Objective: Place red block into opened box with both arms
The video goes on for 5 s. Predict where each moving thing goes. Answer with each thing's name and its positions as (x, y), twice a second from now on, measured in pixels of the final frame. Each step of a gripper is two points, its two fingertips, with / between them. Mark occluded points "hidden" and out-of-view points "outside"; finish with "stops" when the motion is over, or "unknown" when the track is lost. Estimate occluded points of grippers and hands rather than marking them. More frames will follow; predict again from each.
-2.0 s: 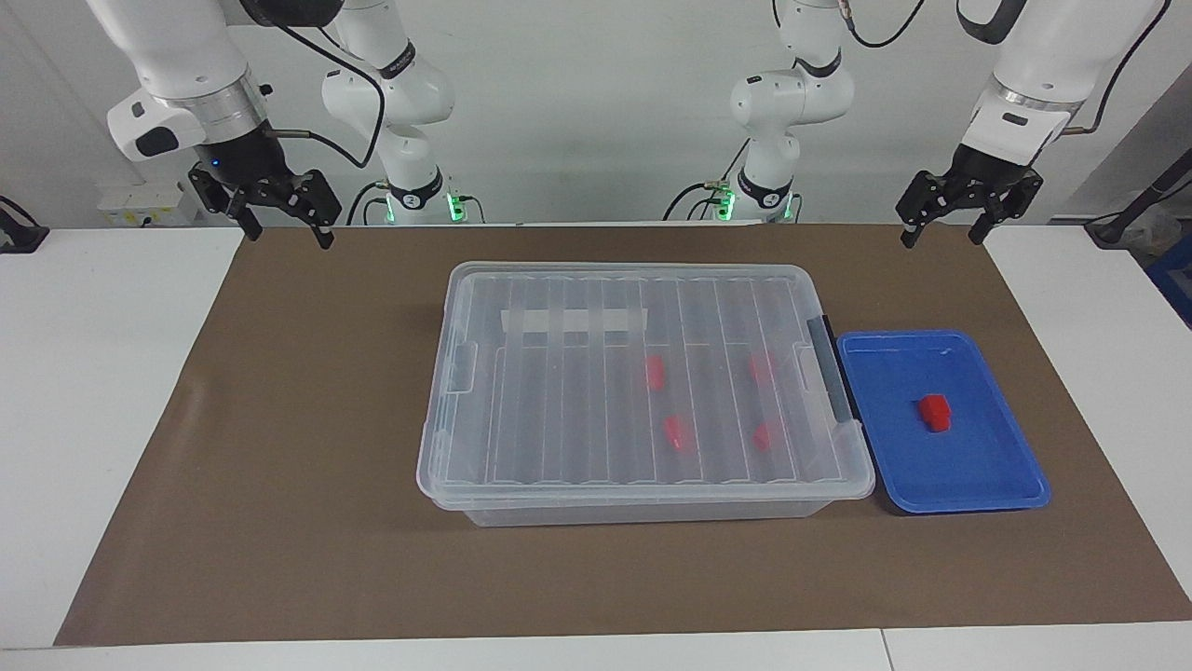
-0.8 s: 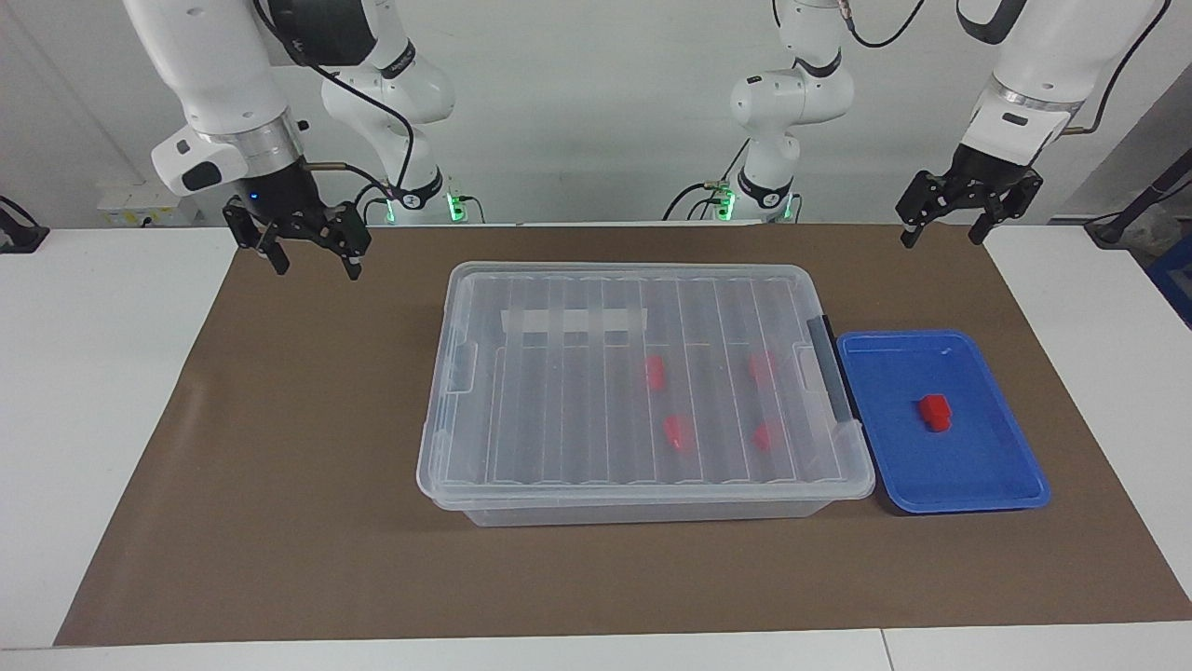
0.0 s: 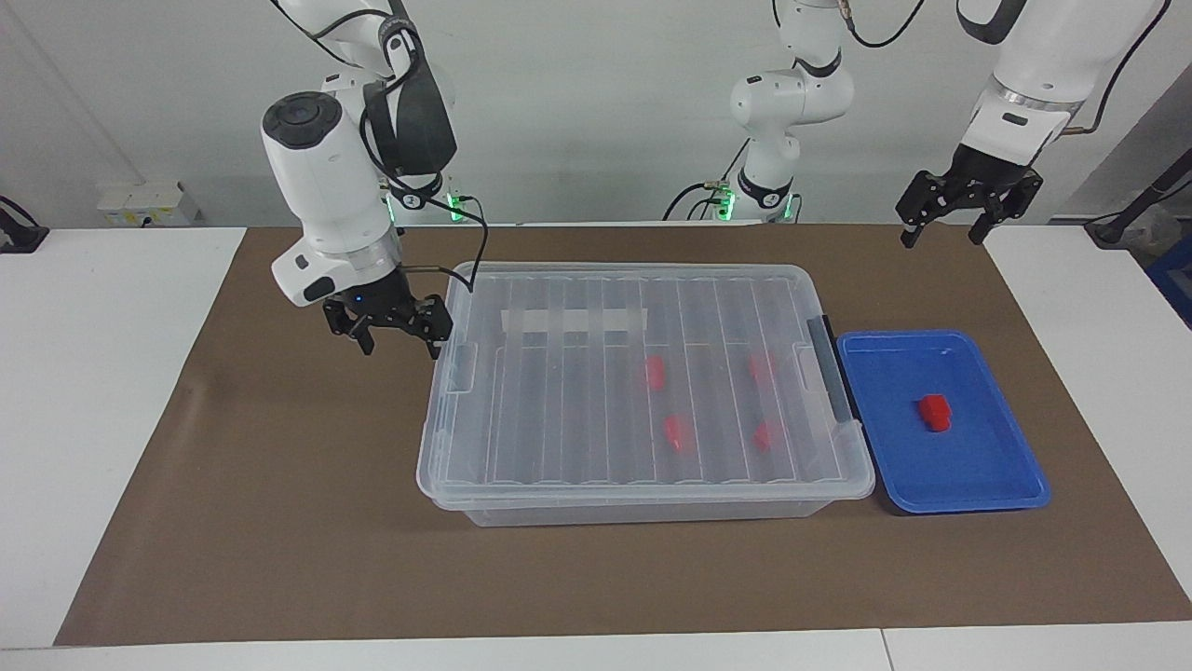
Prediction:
clear plastic box lid: (639, 376) (639, 376) (638, 376) (630, 376) (586, 376) (550, 376) (516, 376) (497, 376) stops
robot's left gripper: (912, 242)/(975, 239) (912, 242)/(975, 239) (912, 242)/(975, 239) (912, 242)/(975, 239) (911, 242)/(974, 238) (921, 243)/(983, 238) (956, 280)/(1015, 273) (951, 372)/(1004, 368) (922, 386)/(974, 386) (923, 401)/(975, 404) (920, 404)/(971, 407)
robot's right gripper: (372, 350)/(434, 355) (392, 362)/(451, 365) (398, 361)/(457, 363) (379, 358)/(439, 362) (336, 362)/(398, 361) (301, 370)/(365, 358) (272, 377)/(335, 356) (254, 382)/(317, 355) (257, 377)/(322, 353) (288, 344)/(356, 330) (264, 273)/(335, 280)

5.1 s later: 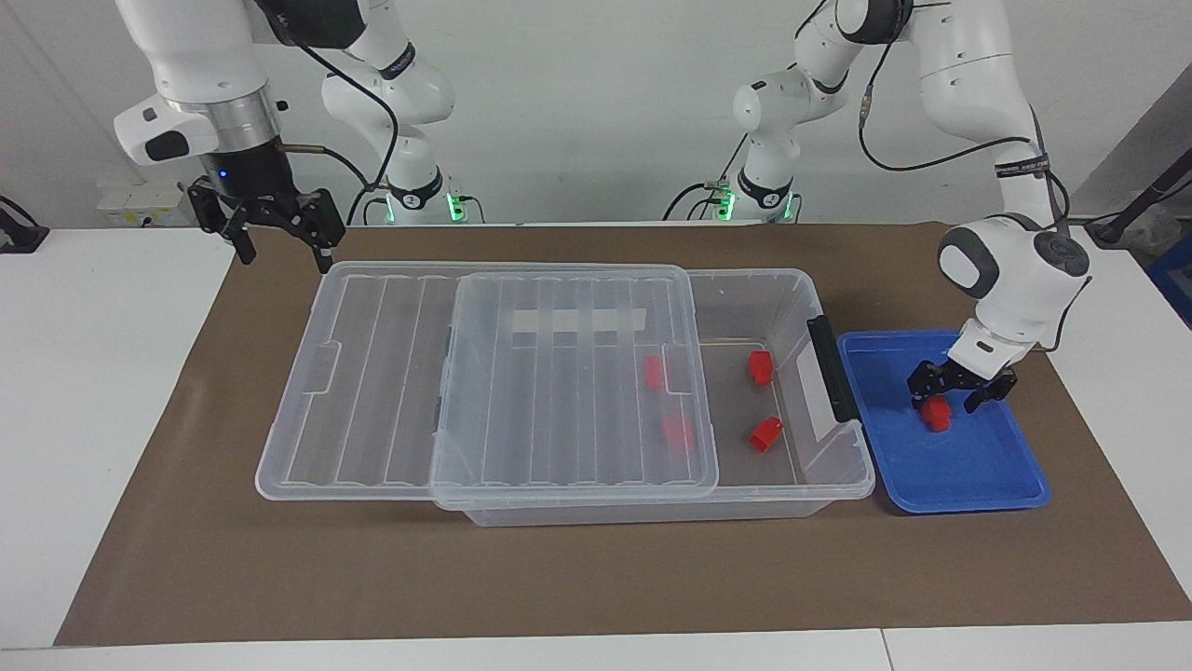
red block: (935, 412) (939, 414) (960, 382) (915, 342) (813, 338) (749, 369) (742, 378) (737, 386) stops
robot's left gripper: (920, 405)/(969, 408) (929, 410)/(948, 411) (948, 377)/(967, 378) (899, 331)/(919, 327) (786, 332)/(805, 326) (736, 370)/(753, 364) (728, 376)/(745, 371) (723, 389)/(739, 384) (719, 394)/(739, 388) (715, 396)/(751, 384) (749, 378)/(787, 362)
robot's right gripper: (253, 259)/(324, 268) (233, 225)/(302, 236) (237, 221)/(305, 233) (234, 215)/(303, 226) (239, 220)/(307, 229) (239, 247)/(305, 257) (252, 248)/(316, 258) stops

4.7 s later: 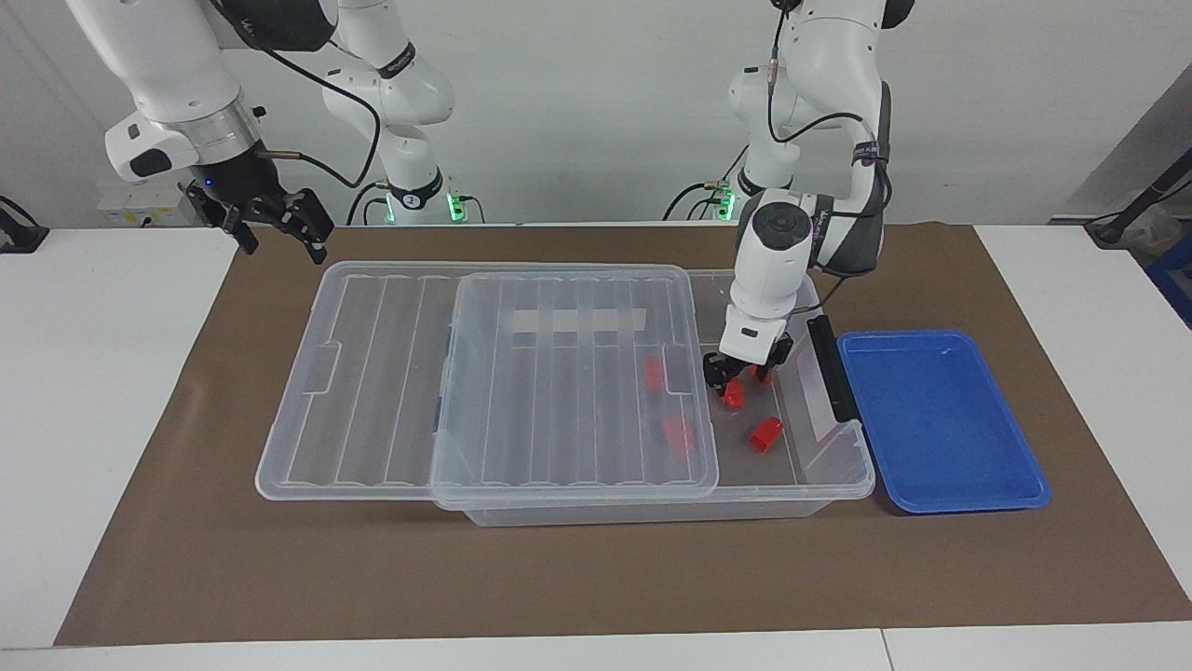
clear plastic box lid: (497, 376) (497, 376) (497, 376) (497, 376) (497, 376) (497, 376) (497, 376) (497, 376) (497, 376) (507, 376) (534, 378)
robot's left gripper: (722, 393)/(759, 380) (774, 361)/(821, 344) (872, 305)/(933, 293) (911, 257)/(975, 250) (908, 251)/(971, 243) (905, 245)/(970, 239) stops
robot's right gripper: (255, 249)/(319, 258) (254, 248)/(319, 258) (255, 248)/(319, 258) (255, 248)/(319, 258) (255, 248)/(319, 258) (255, 248)/(319, 258) (254, 257)/(302, 265) (247, 321)/(247, 321) (261, 378)/(261, 378) (284, 393)/(284, 393) (317, 396)/(317, 396)

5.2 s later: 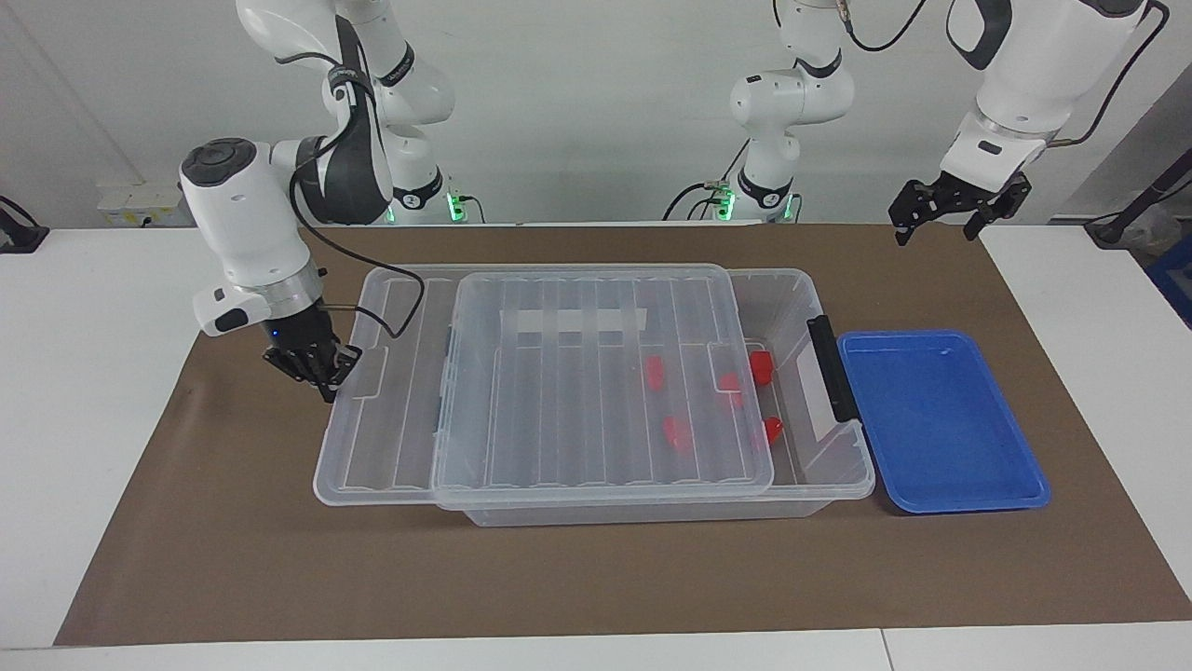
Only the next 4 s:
clear plastic box lid: (548, 378) (592, 378) (618, 376) (633, 376) stops
robot's right gripper: (334, 397)/(334, 397) (380, 399)/(380, 399) (408, 397)/(408, 397) (423, 396)/(423, 396) (410, 393)/(410, 393) (340, 333)/(377, 337) (268, 263)/(330, 274) (250, 246)/(314, 256) (264, 236)/(329, 245)

